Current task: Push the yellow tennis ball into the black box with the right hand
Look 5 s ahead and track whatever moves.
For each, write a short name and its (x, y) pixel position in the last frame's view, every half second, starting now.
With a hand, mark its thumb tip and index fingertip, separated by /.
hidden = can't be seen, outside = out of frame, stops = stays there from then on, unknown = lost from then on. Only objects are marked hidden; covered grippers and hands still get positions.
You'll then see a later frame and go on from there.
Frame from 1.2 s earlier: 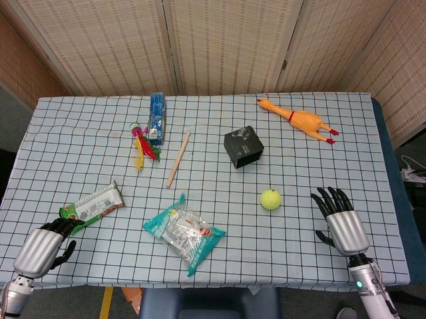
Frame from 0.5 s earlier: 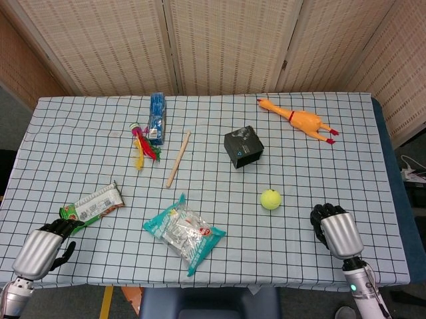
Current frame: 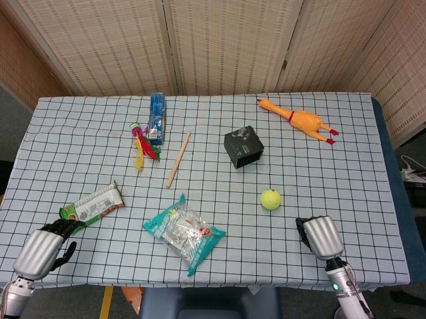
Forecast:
yellow tennis ball: (271, 199) (271, 199) (271, 199) (270, 195) (266, 187) (261, 186) (257, 185) (256, 180) (254, 171) (252, 164) (250, 161)
left robot hand: (75, 243)/(85, 224) (76, 243)/(86, 224) (77, 244)/(88, 225) (78, 245)/(89, 225) (79, 245)/(91, 226) (81, 245)/(91, 226) (81, 246)/(92, 228) (82, 247)/(94, 229) stops
right robot hand: (298, 221)/(302, 224) (280, 214)/(283, 217) (275, 210)/(278, 213) (273, 203)/(276, 205) (274, 192)/(278, 195) (270, 191)/(274, 193) (260, 197)/(264, 199) (254, 190)/(257, 192) (253, 181)/(256, 182) (253, 176)/(254, 174) (254, 188)/(252, 174)

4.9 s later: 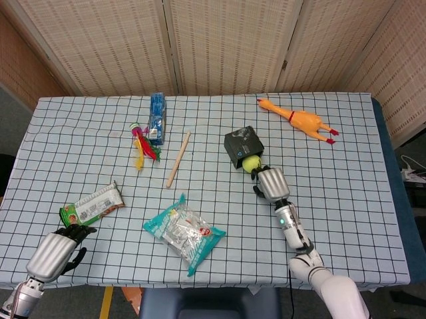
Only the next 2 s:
yellow tennis ball: (252, 163) (245, 154) hidden hidden hidden
right robot hand: (254, 187)/(253, 177) (251, 189)/(246, 163) (250, 191)/(244, 159) (257, 193)/(251, 166) (313, 207)/(307, 173)

